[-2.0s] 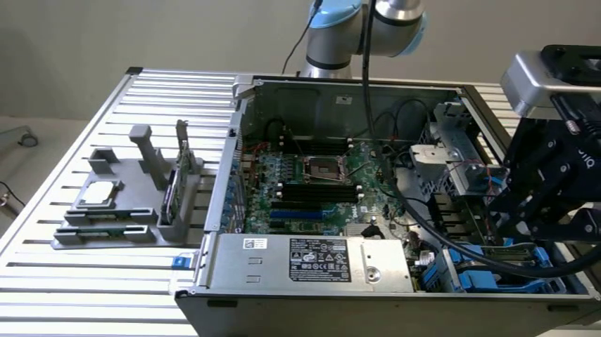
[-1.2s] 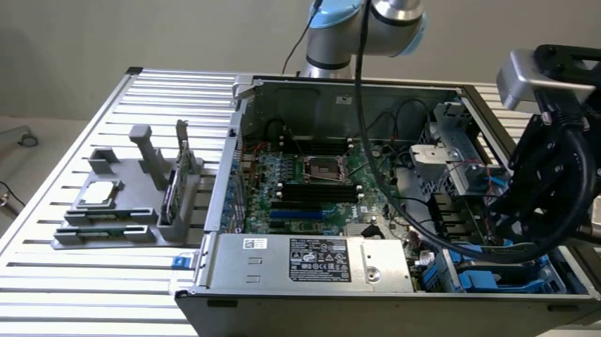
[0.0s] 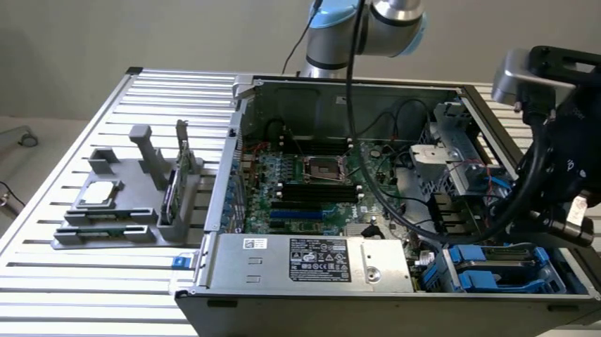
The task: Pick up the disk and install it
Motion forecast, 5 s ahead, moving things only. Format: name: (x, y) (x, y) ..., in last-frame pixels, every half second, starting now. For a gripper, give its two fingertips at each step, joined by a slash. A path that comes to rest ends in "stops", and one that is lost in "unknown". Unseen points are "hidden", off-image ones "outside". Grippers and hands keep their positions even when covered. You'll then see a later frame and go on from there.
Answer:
gripper: (498, 221)/(495, 241) (499, 223)/(494, 241) (500, 224)/(493, 242) (501, 227)/(492, 243) (502, 229)/(491, 244) (503, 231)/(489, 244) (504, 233)/(488, 245) (504, 236)/(487, 246) (505, 239)/(486, 247) (506, 242)/(485, 248) (506, 244)/(485, 249)

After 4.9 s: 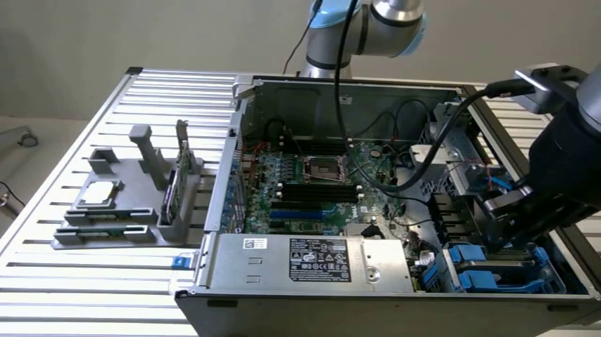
gripper: (506, 244)/(485, 249) (507, 246)/(485, 249) (509, 248)/(485, 249) (510, 250)/(486, 249) (511, 252)/(486, 249) (512, 254)/(486, 249) (512, 256)/(486, 250) (513, 258)/(487, 250) stops

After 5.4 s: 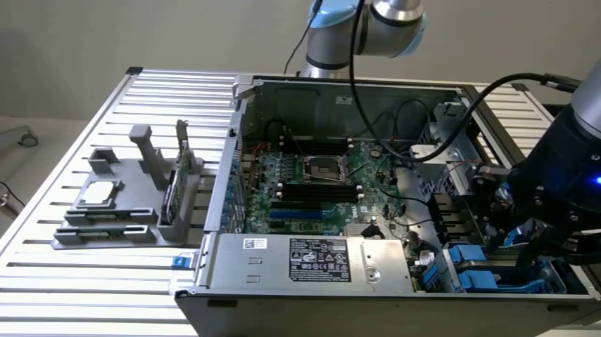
gripper: (514, 263)/(488, 249) (516, 261)/(491, 248) (519, 258)/(494, 245) (524, 257)/(498, 243) (528, 255)/(503, 241) (530, 254)/(505, 240) (532, 253)/(507, 239) stops

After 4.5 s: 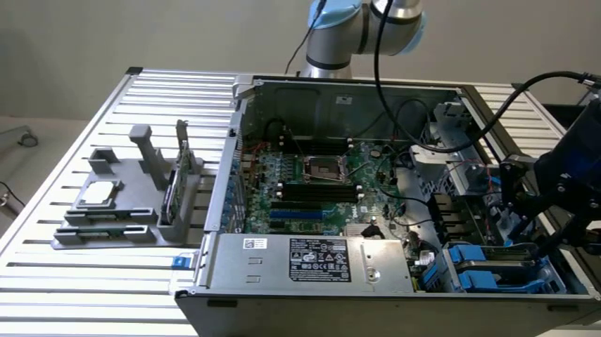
gripper: (535, 253)/(511, 238) (534, 252)/(511, 237) (534, 251)/(511, 236) (532, 249)/(509, 234) (530, 246)/(508, 231) (527, 243)/(506, 228) (518, 236)/(510, 231) (515, 234)/(509, 230) (511, 233)/(506, 229) stops

